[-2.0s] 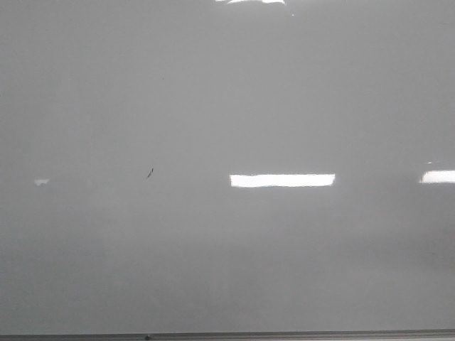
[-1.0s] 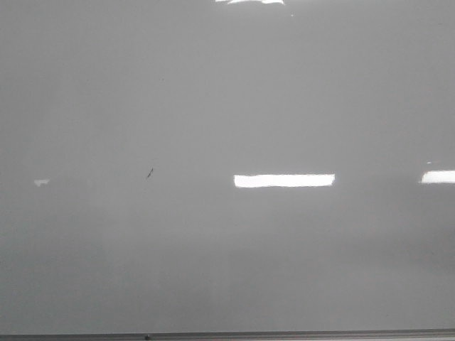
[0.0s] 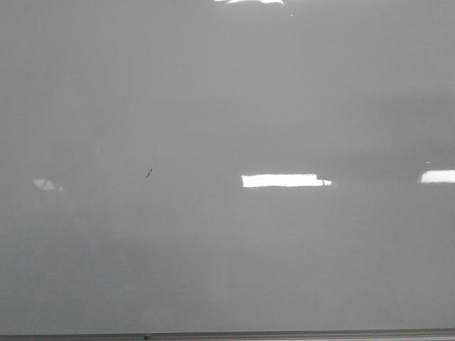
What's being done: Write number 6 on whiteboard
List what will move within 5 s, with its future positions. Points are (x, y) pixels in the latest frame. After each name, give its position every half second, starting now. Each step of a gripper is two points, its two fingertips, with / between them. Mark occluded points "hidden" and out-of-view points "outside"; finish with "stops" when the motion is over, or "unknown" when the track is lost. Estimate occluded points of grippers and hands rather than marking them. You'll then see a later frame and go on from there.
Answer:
white marker with black cap and taped lump: hidden hidden hidden hidden hidden hidden (88, 136) (127, 136) (189, 131) (255, 124) (323, 113)
left gripper: outside outside outside outside outside outside (63, 173)/(57, 146) (94, 175)/(90, 143) (117, 182)/(114, 129) (137, 189)/(134, 114) (153, 183)/(153, 107)
right gripper: outside outside outside outside outside outside outside (238, 141)/(233, 110) (268, 136)/(261, 105) (304, 129)/(296, 98) (350, 119)/(341, 87)

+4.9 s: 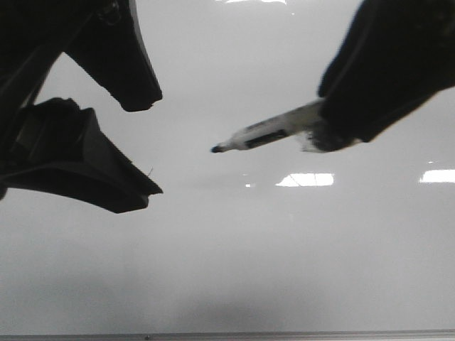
white marker with black cap and taped lump: (309, 119) (356, 85) (282, 42) (242, 63) (254, 107) (260, 119) (254, 79) (231, 106) (218, 107) (205, 108) (209, 103)
left gripper: (153, 195)/(151, 101) (153, 141)/(162, 128) outside outside outside outside outside outside outside (148, 129)/(158, 107) (155, 124)/(164, 102)
right gripper: (334, 124)/(324, 92) (386, 90)/(380, 64) (304, 56)/(298, 36) (252, 73)/(246, 52) (260, 117)/(251, 92) (265, 131)/(257, 103) (268, 92)/(262, 65) (255, 118)/(242, 87) (243, 119)/(229, 87) (231, 120)/(217, 87) (212, 108)/(205, 41)

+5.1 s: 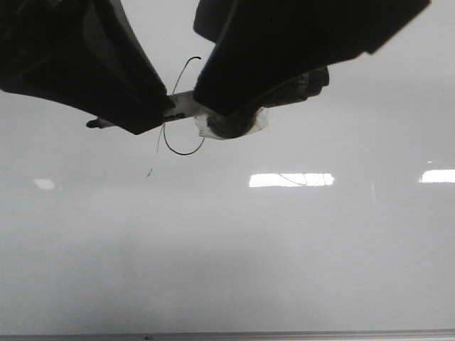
white marker with black cap and taped lump: (210, 102) (62, 35) hidden hidden hidden hidden hidden hidden hidden hidden hidden

